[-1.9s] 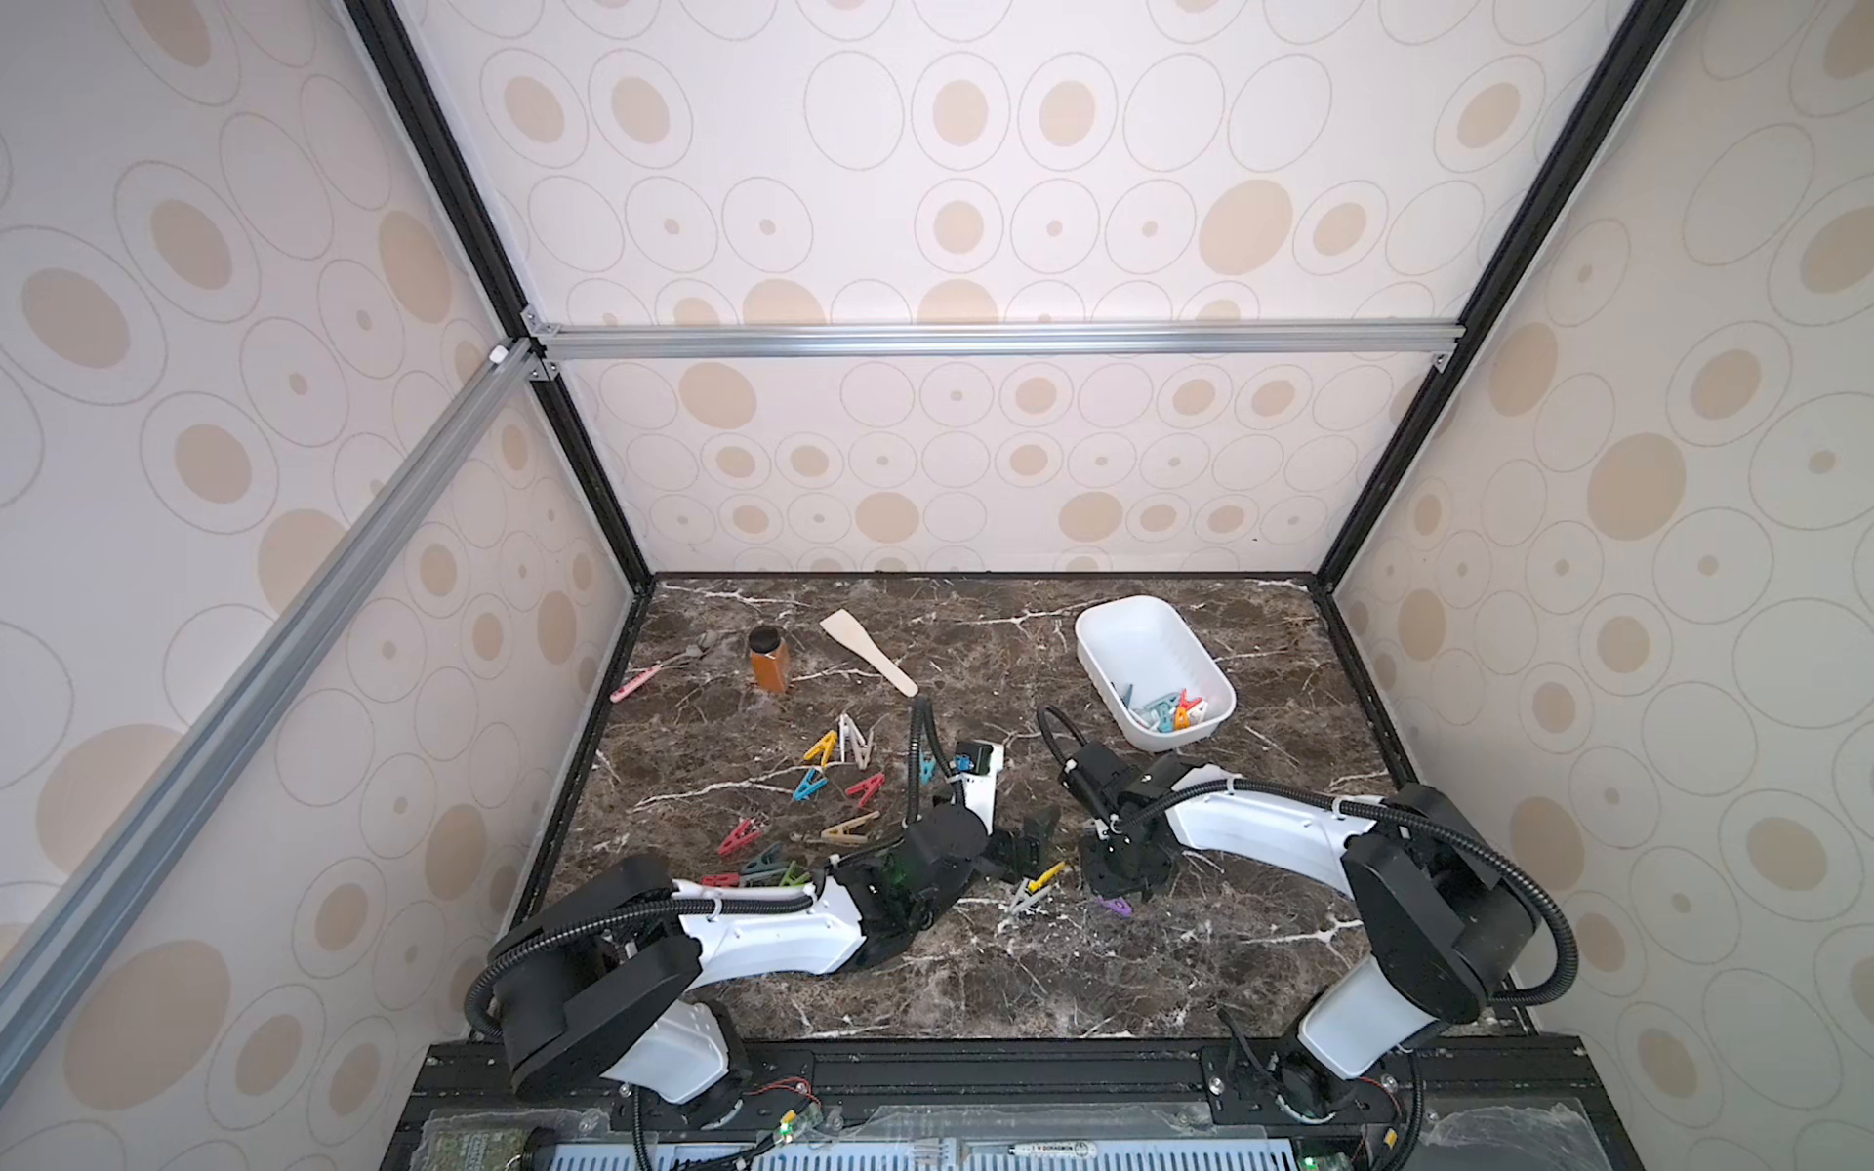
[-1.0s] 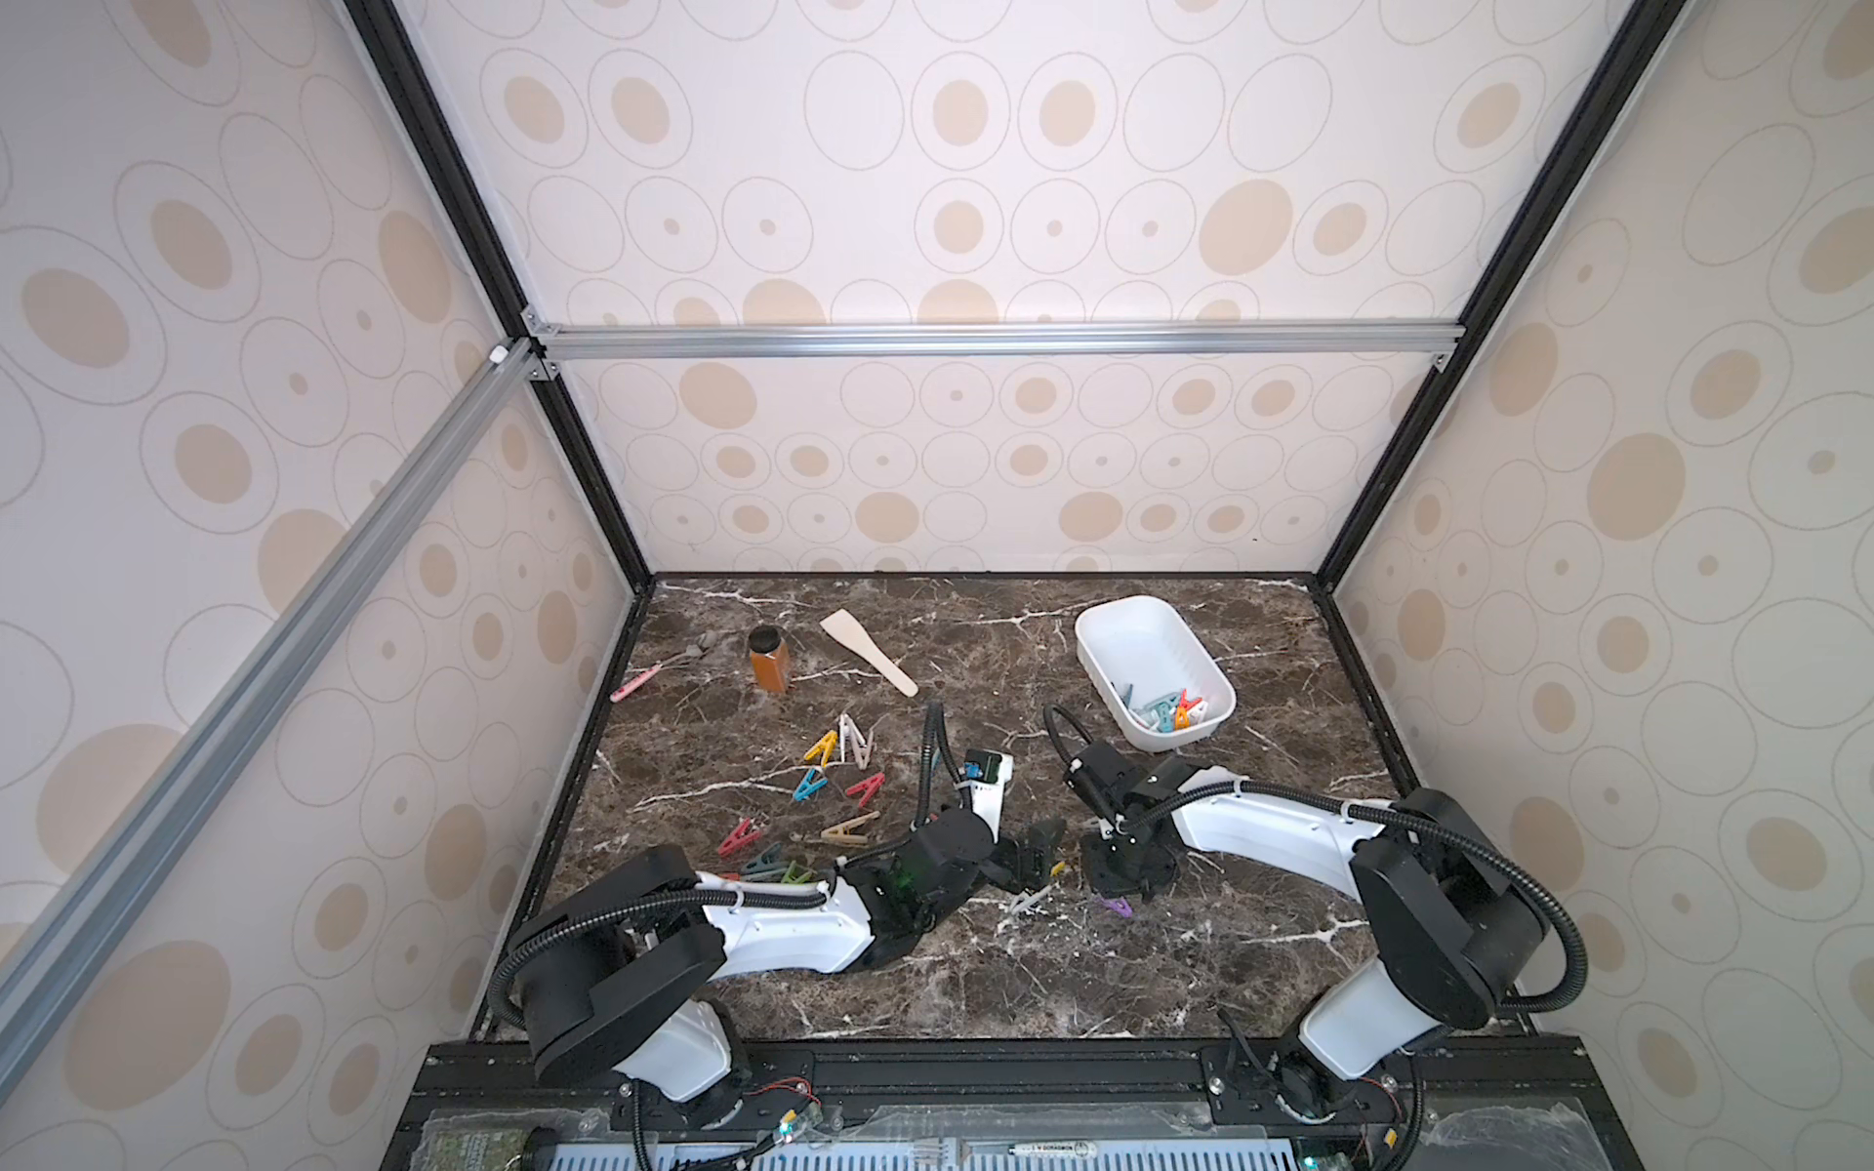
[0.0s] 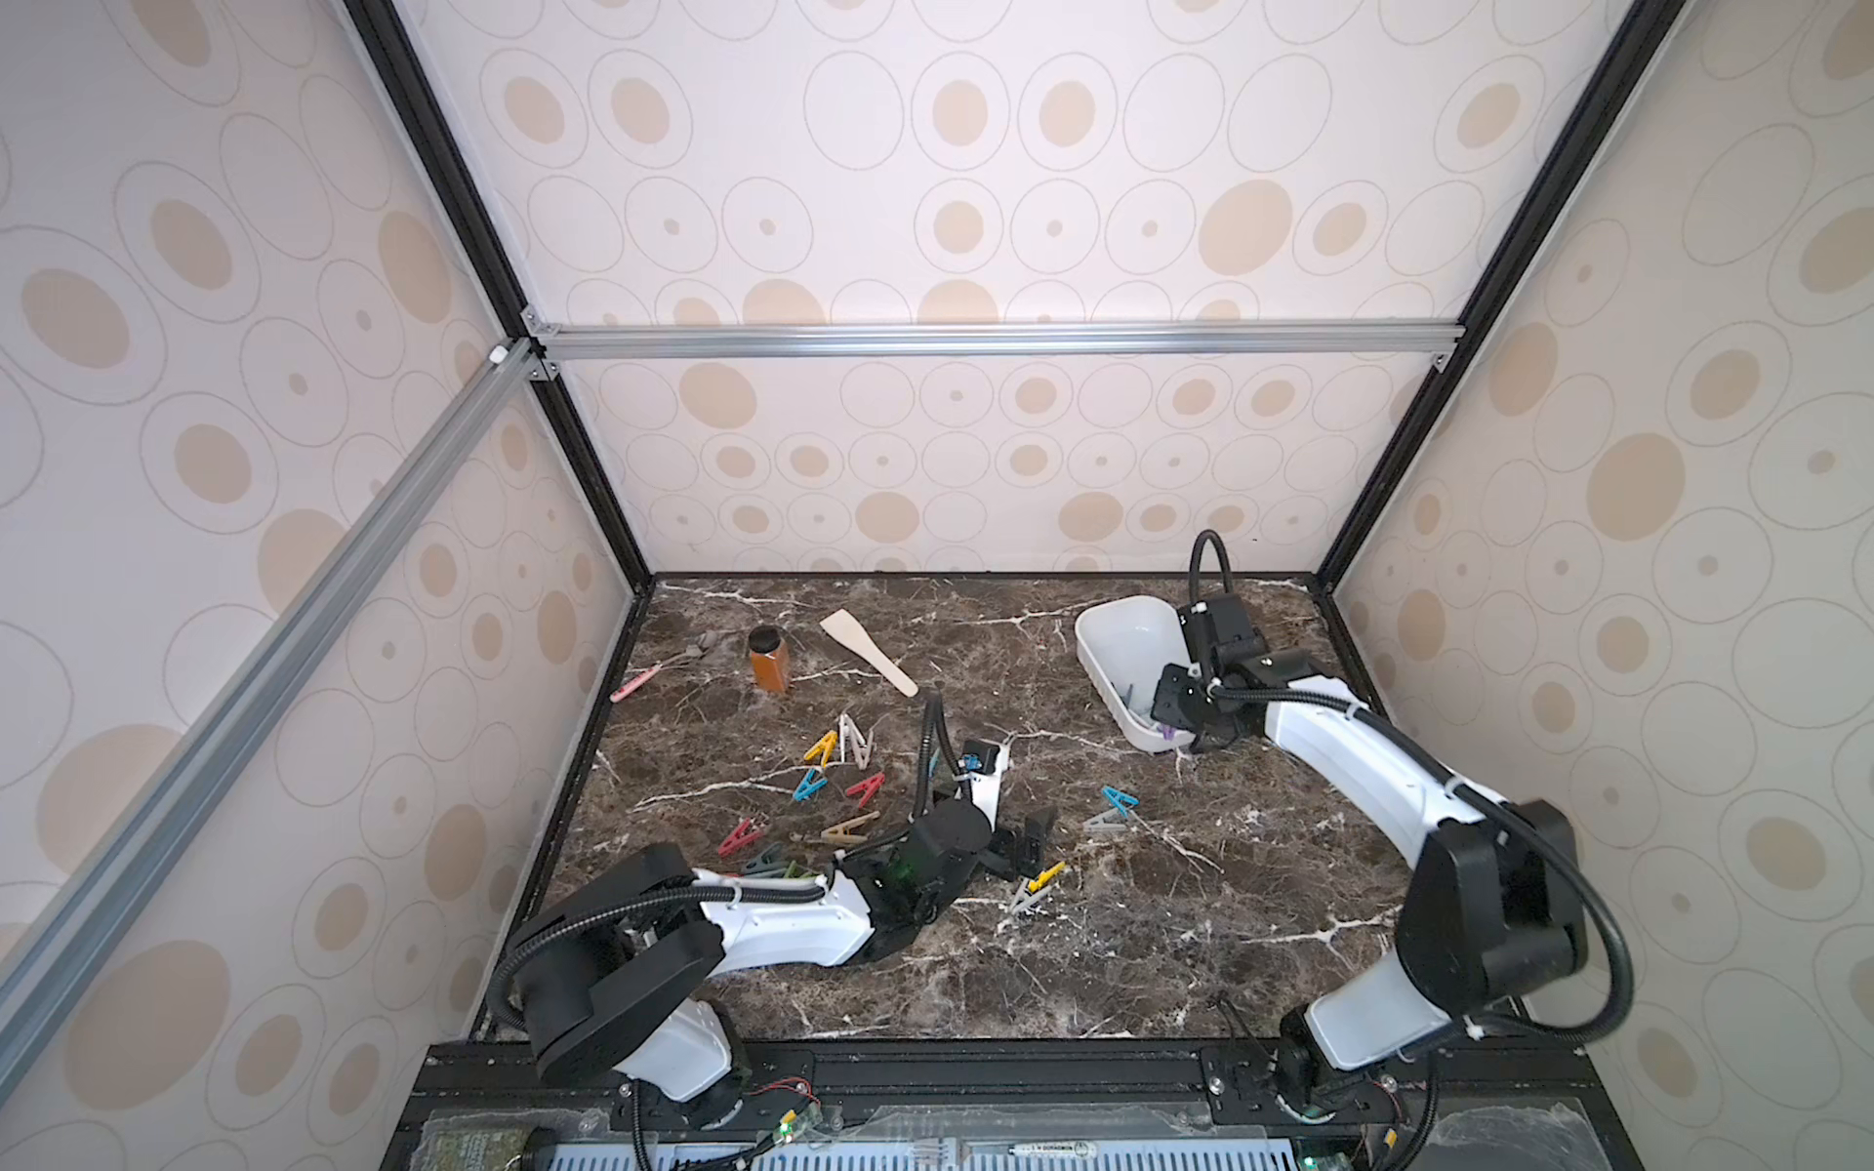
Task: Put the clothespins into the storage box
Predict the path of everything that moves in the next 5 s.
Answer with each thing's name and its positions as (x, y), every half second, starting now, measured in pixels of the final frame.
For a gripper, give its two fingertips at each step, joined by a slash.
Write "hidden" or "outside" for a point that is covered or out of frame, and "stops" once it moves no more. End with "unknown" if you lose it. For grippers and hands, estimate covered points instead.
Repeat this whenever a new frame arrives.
teal clothespin: (1119, 799) (1119, 799) (1119, 799) hidden hidden hidden (1136, 823) hidden hidden (1183, 679) (1183, 679)
robot's left gripper: (991, 789)/(1054, 812) (979, 784)/(1044, 804) (980, 805)/(1046, 829) (1001, 811)/(1066, 840) (1026, 810)/(1089, 842) (1035, 825)/(1097, 859) (1007, 807)/(1072, 833) (1011, 798)/(1074, 823) (1029, 814)/(1091, 843) (1017, 812)/(1079, 840) (1024, 841)/(1086, 870)
robot's right gripper: (1176, 710)/(1177, 710) (1127, 694)/(1149, 696) (1081, 801)/(1109, 797) (1098, 823)/(1124, 821) (1102, 829)/(1124, 828) (1104, 819)/(1109, 819) (1106, 819)/(1107, 819) (1127, 747)/(1128, 747) (1153, 708)/(1171, 714) (1113, 823)/(1137, 823) (1077, 858)/(1101, 858)

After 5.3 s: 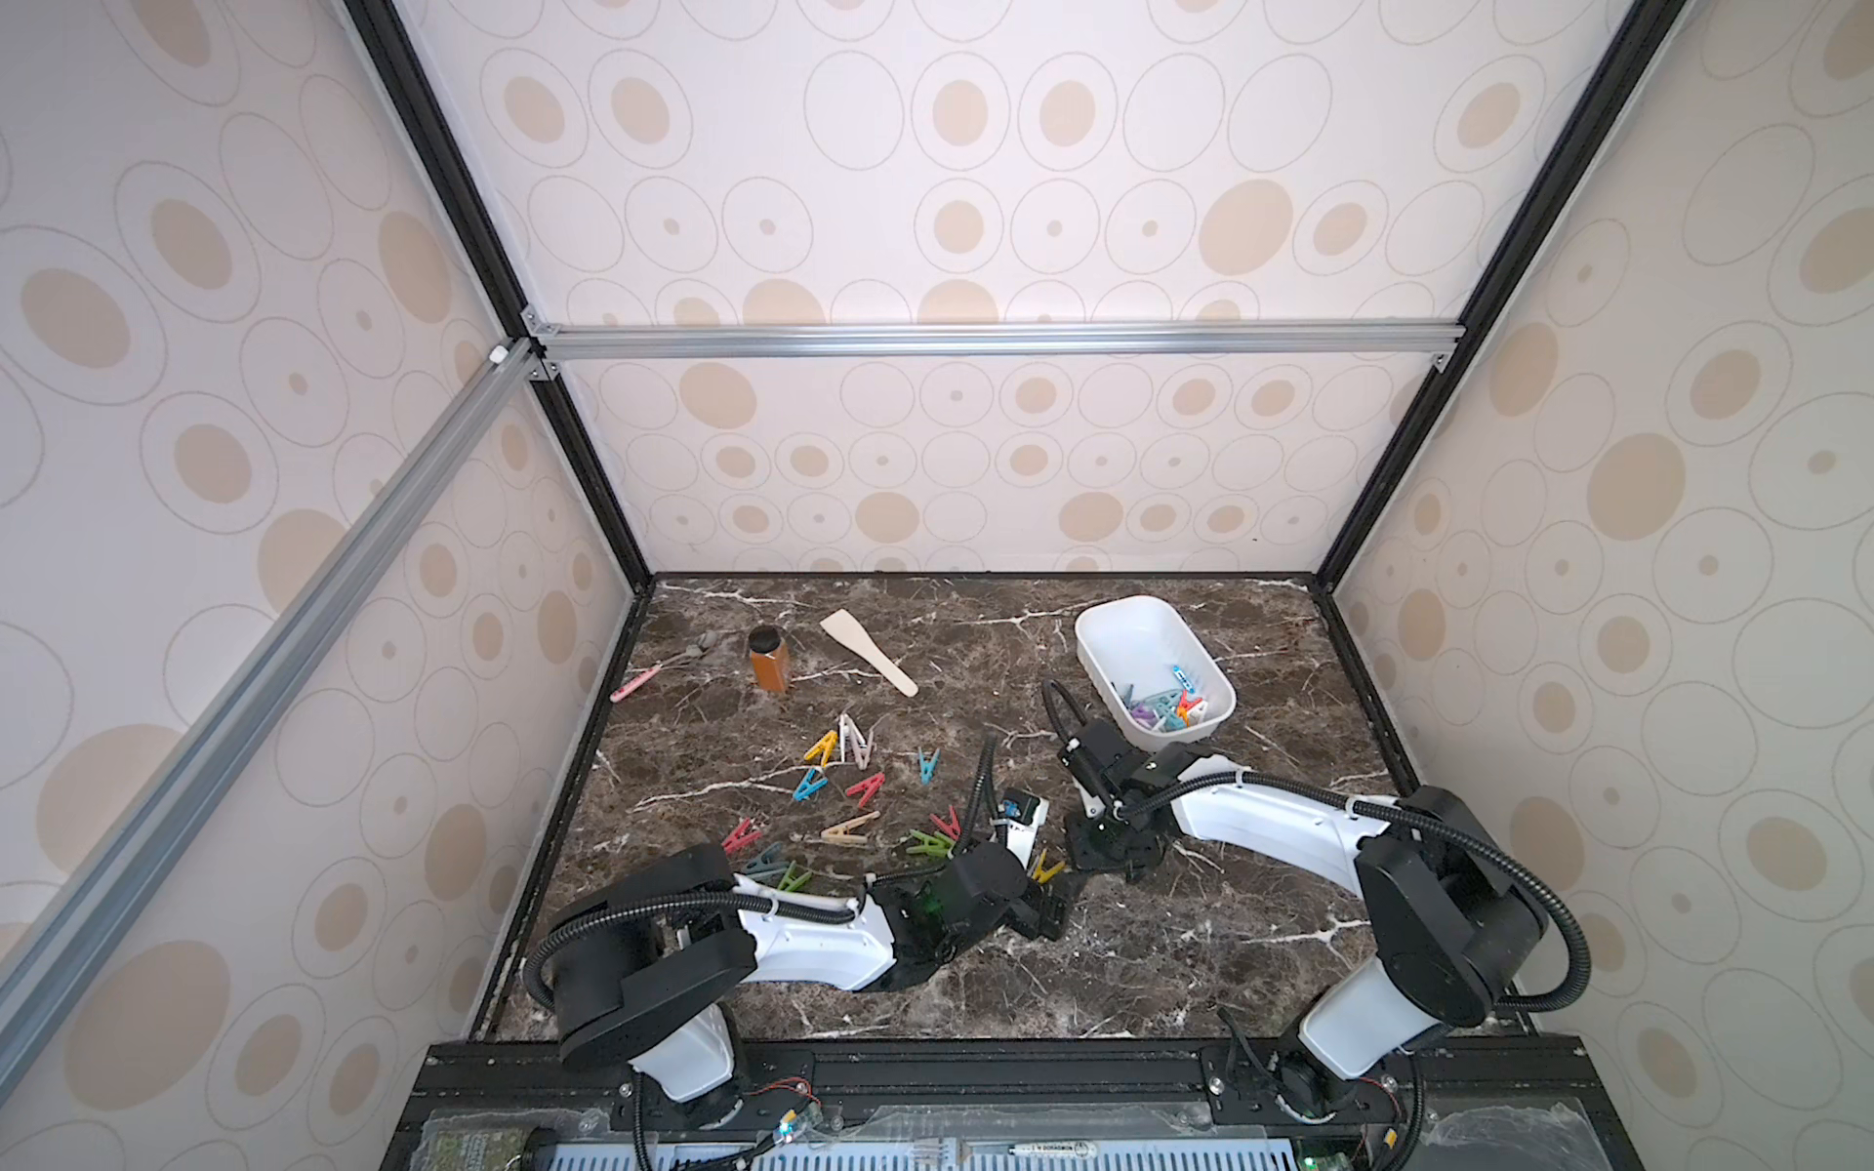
yellow clothespin: (1043, 872) (1043, 872) (1043, 872) (1043, 872) (1043, 872) (1043, 872) hidden (1058, 872) (1123, 785) (1161, 730) (1158, 724)
robot's left gripper: (1021, 846)/(1083, 876) (1019, 838)/(1082, 868) (1004, 822)/(1069, 850) (977, 804)/(1042, 826) (983, 809)/(1048, 833) (924, 791)/(994, 805) (916, 828)/(982, 841) (930, 825)/(994, 840) (943, 814)/(1008, 833) (1025, 818)/(1088, 848) (951, 804)/(1019, 820)
robot's right gripper: (1074, 866)/(1099, 865) (1091, 879)/(1121, 870) (1097, 877)/(1099, 876) (1116, 734)/(1118, 734) (1128, 693)/(1148, 699) (1042, 827)/(1066, 825) (1036, 866)/(1050, 865) (1035, 856)/(1044, 856) (1084, 783)/(1086, 783) (1162, 696)/(1166, 698) (1059, 786)/(1083, 788)

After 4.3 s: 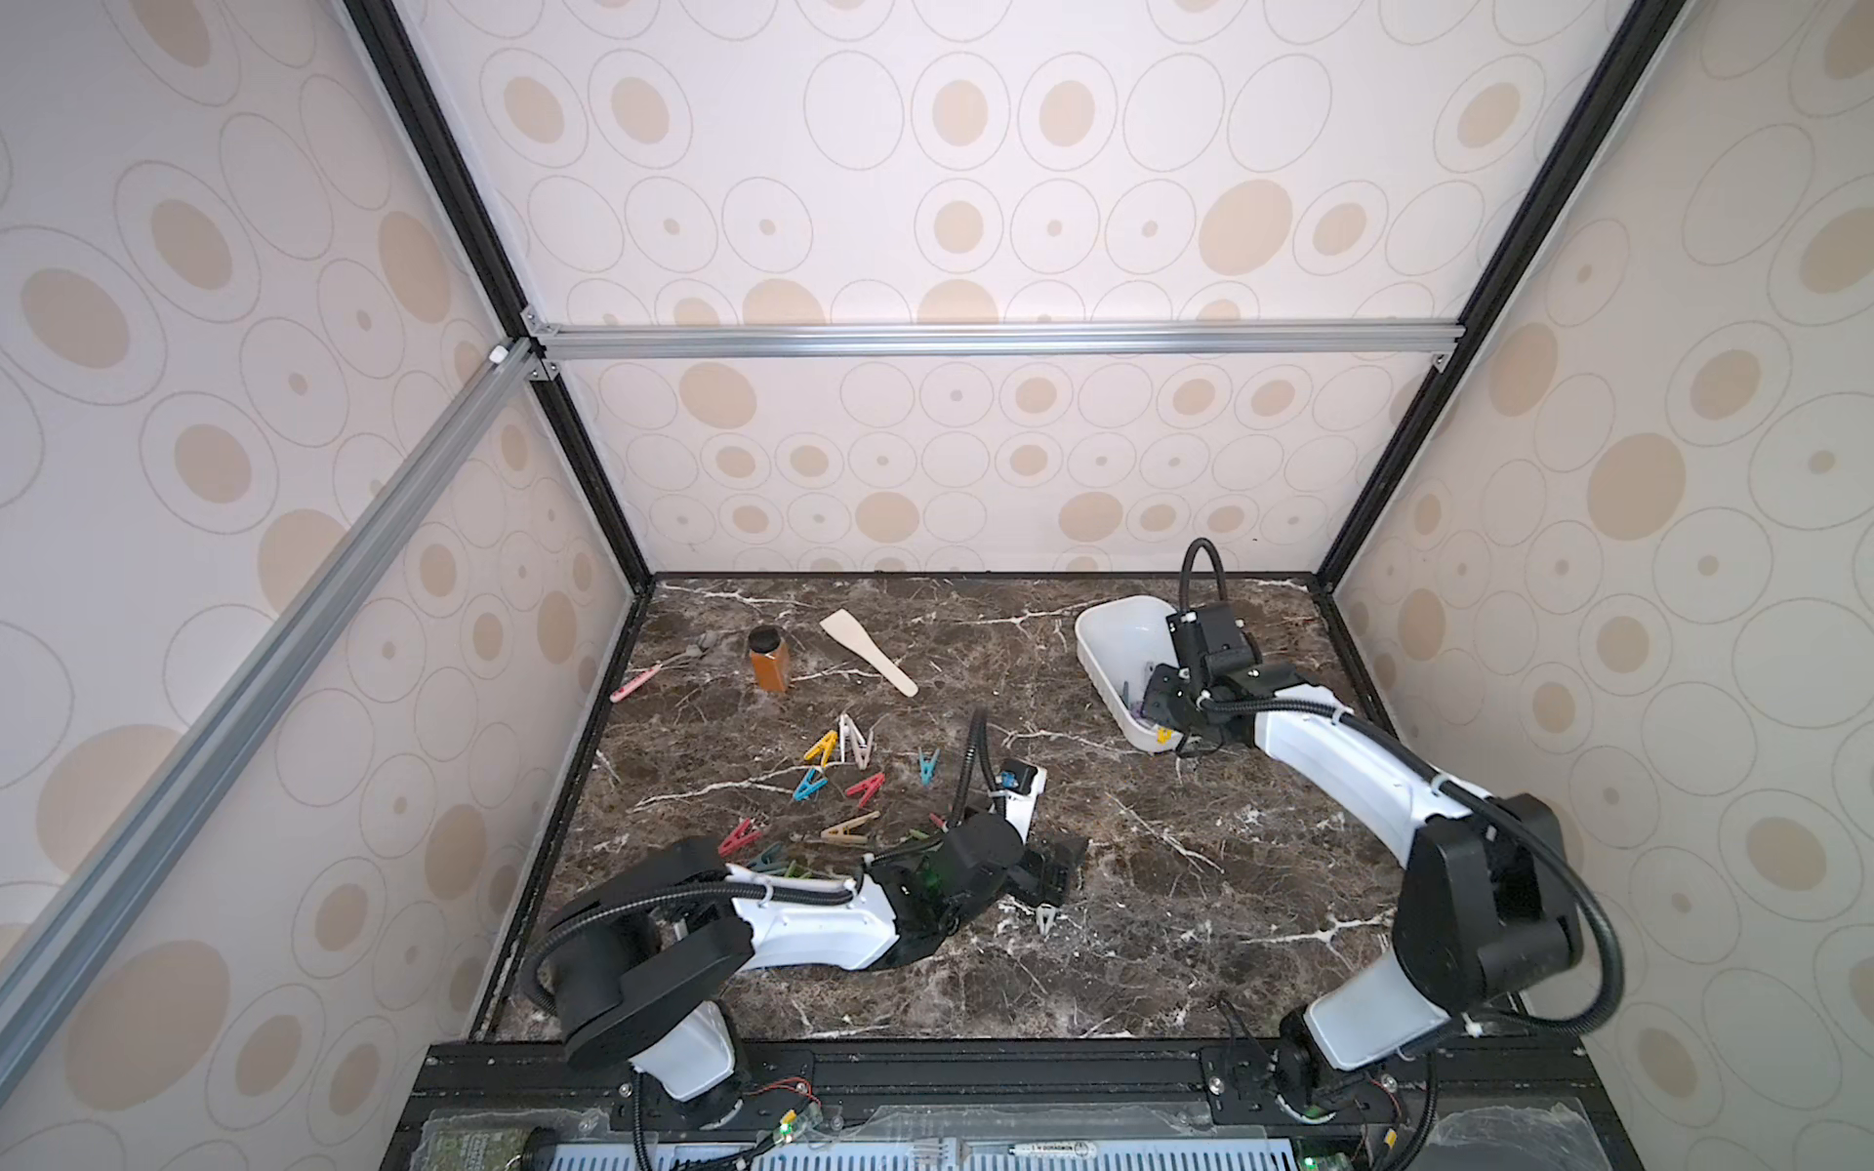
light gray clothespin: (1040, 910) (1040, 910) (1040, 910) (1042, 908) (1065, 867) (1148, 706) hidden (1139, 697) stops
robot's left gripper: (1021, 813)/(1084, 842) (1002, 807)/(1068, 831) (930, 824)/(997, 839) (937, 834)/(1002, 851) (939, 827)/(1004, 845) (1009, 800)/(1074, 834) (956, 777)/(1022, 792) (834, 830)/(899, 821) (842, 832)/(906, 824) stops
robot's right gripper: (1164, 707)/(1166, 707) (1123, 697)/(1141, 701) (1050, 872)/(1073, 874) (1048, 896)/(1061, 898) (1061, 831)/(1065, 832) (1165, 690)/(1168, 691) (1110, 688)/(1131, 691) (949, 819)/(970, 811) (943, 809)/(950, 806) stops

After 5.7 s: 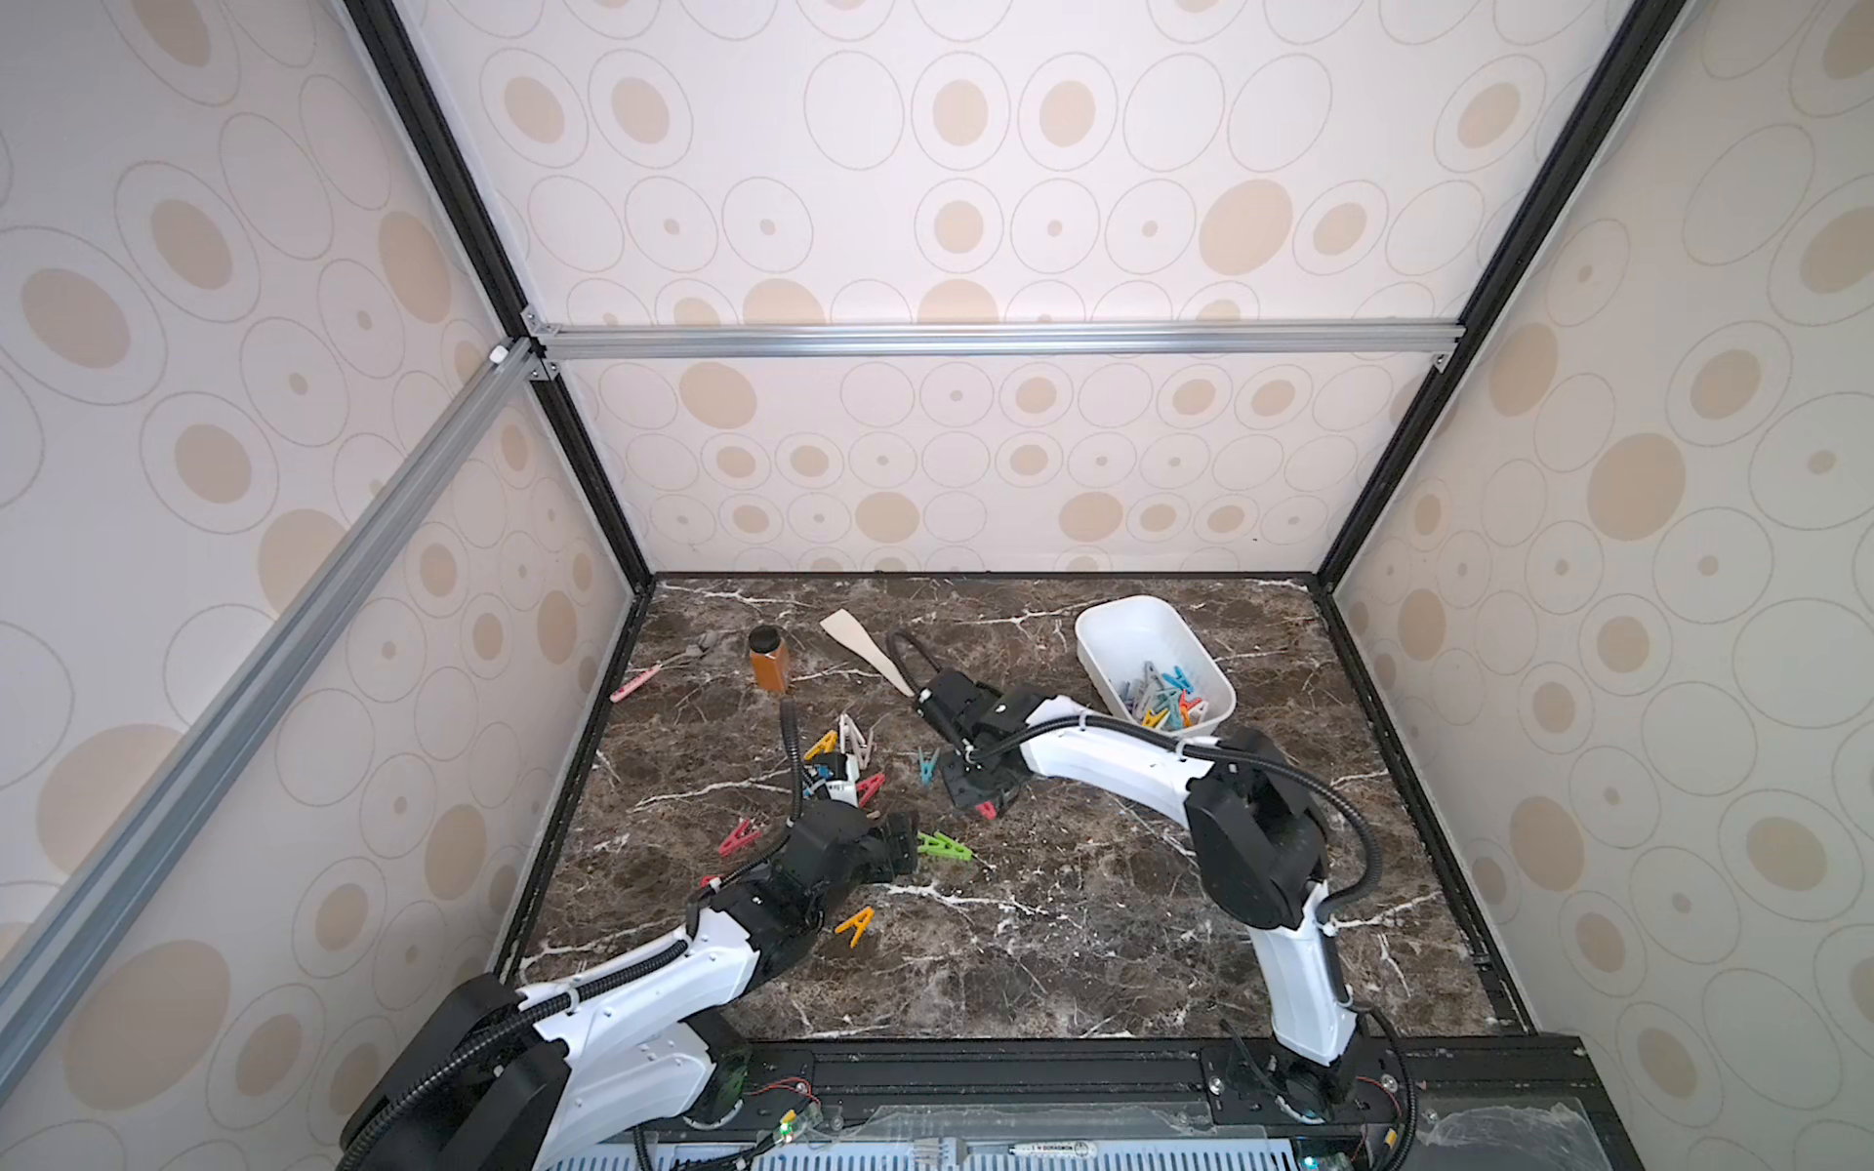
red clothespin: (987, 808) (1165, 685) (1160, 697) hidden (1157, 694) (1157, 694) (1157, 694) hidden (1154, 700) stops
teal clothespin: (925, 767) (925, 767) (925, 767) hidden (925, 768) (932, 773) (995, 769) (1139, 706) (1165, 697) stops
robot's left gripper: (854, 821)/(916, 816) (988, 778)/(1052, 806) (997, 777)/(1060, 809) (874, 762)/(944, 769) (845, 808)/(912, 809) (844, 810)/(909, 811) (855, 803)/(917, 806) (992, 803)/(1052, 826) (993, 798)/(1055, 821) (859, 797)/(928, 798) (829, 830)/(897, 826)
robot's right gripper: (977, 783)/(980, 782) (1172, 659)/(1174, 659) (1164, 675)/(1179, 677) (990, 713)/(1011, 709) (932, 758)/(950, 756) (933, 748)/(941, 748) (964, 747)/(966, 746) (1143, 665)/(1144, 665) (1123, 655)/(1138, 657) (949, 792)/(967, 783) (939, 850)/(955, 840)

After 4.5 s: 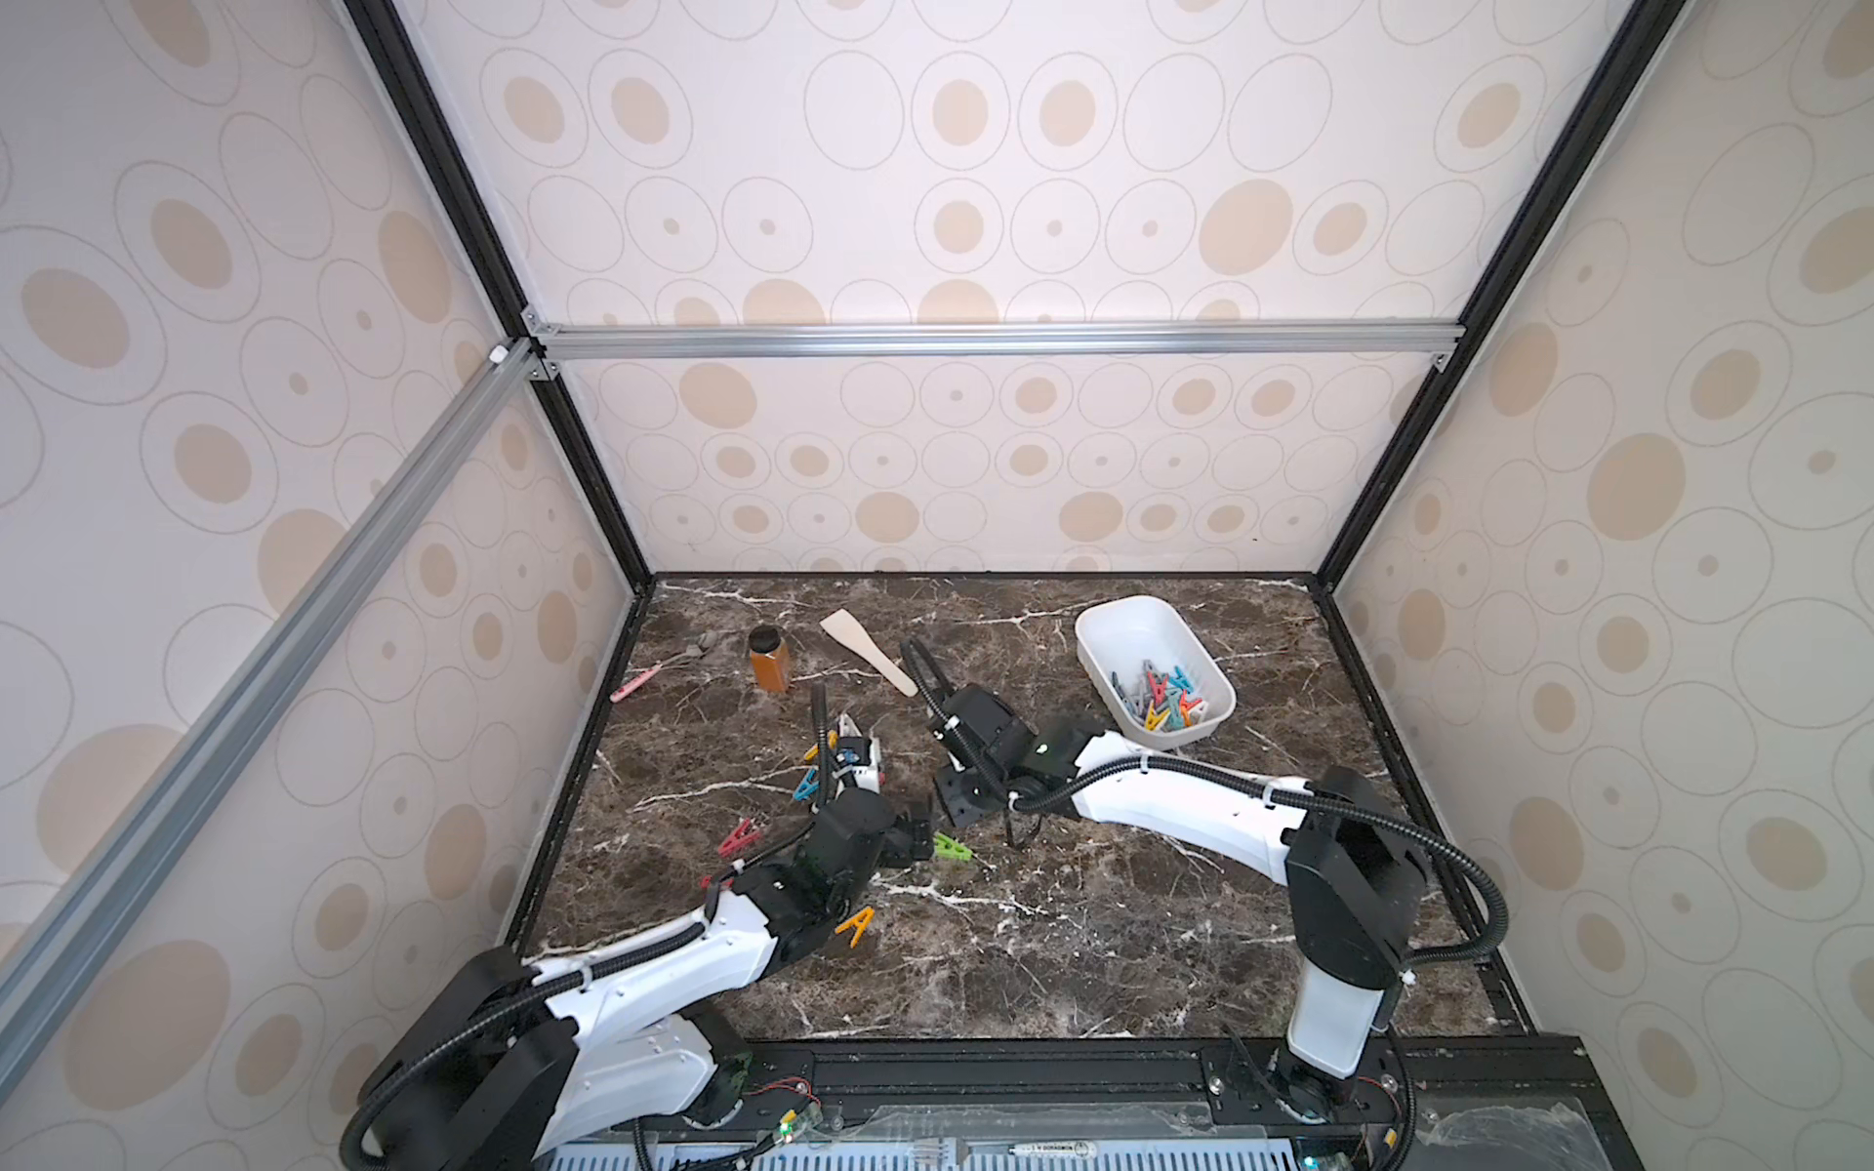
green clothespin: (940, 846) (940, 846) (947, 847) (957, 848) (966, 849) (984, 846) hidden hidden hidden hidden (1124, 676)
robot's left gripper: (859, 797)/(928, 798) (829, 830)/(897, 826) (839, 831)/(905, 828) (841, 831)/(907, 828) (842, 830)/(907, 828) (845, 827)/(910, 825) (940, 779)/(1005, 803) (970, 776)/(1035, 804) (885, 772)/(956, 780) (825, 822)/(895, 815) (825, 823)/(895, 815)
robot's right gripper: (949, 792)/(967, 783) (939, 850)/(955, 840) (952, 837)/(964, 831) (940, 839)/(952, 833) (958, 833)/(963, 831) (972, 820)/(974, 820) (1111, 673)/(1113, 673) (1133, 656)/(1147, 659) (994, 718)/(1016, 716) (924, 837)/(950, 833) (931, 830)/(941, 828)

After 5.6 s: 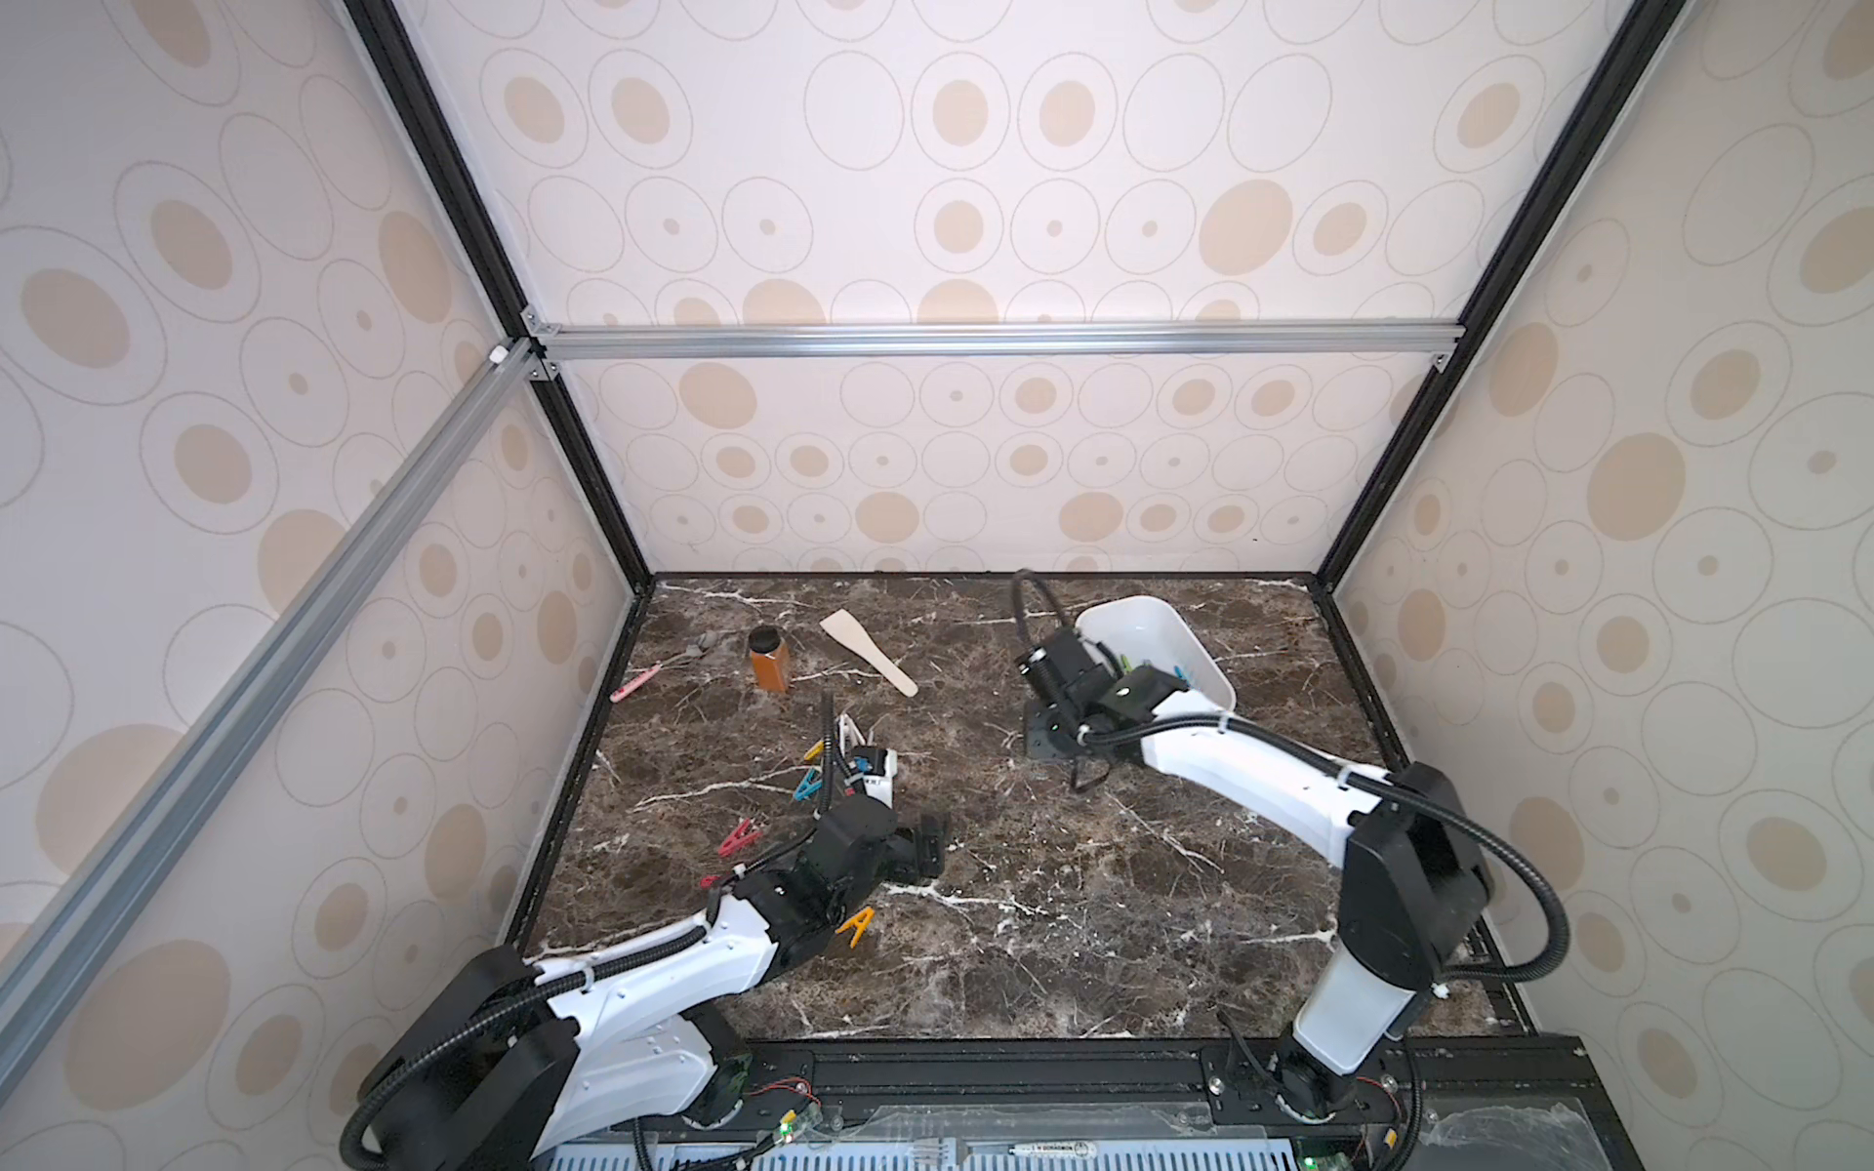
robot's left gripper: (884, 812)/(949, 819) (952, 809)/(1016, 829) (935, 790)/(1001, 805) (870, 796)/(939, 800) (831, 804)/(898, 797) (792, 779)/(855, 768) (815, 794)/(862, 791) (842, 770)/(873, 768) (854, 779)/(880, 780) stops
robot's right gripper: (1051, 734)/(1052, 734) (1142, 681)/(1157, 684) (1030, 711)/(1050, 710) (937, 763)/(957, 759) (949, 793)/(969, 788) (995, 718)/(1017, 718) (994, 759)/(1015, 758) (956, 793)/(976, 790) (963, 802)/(983, 799) stops

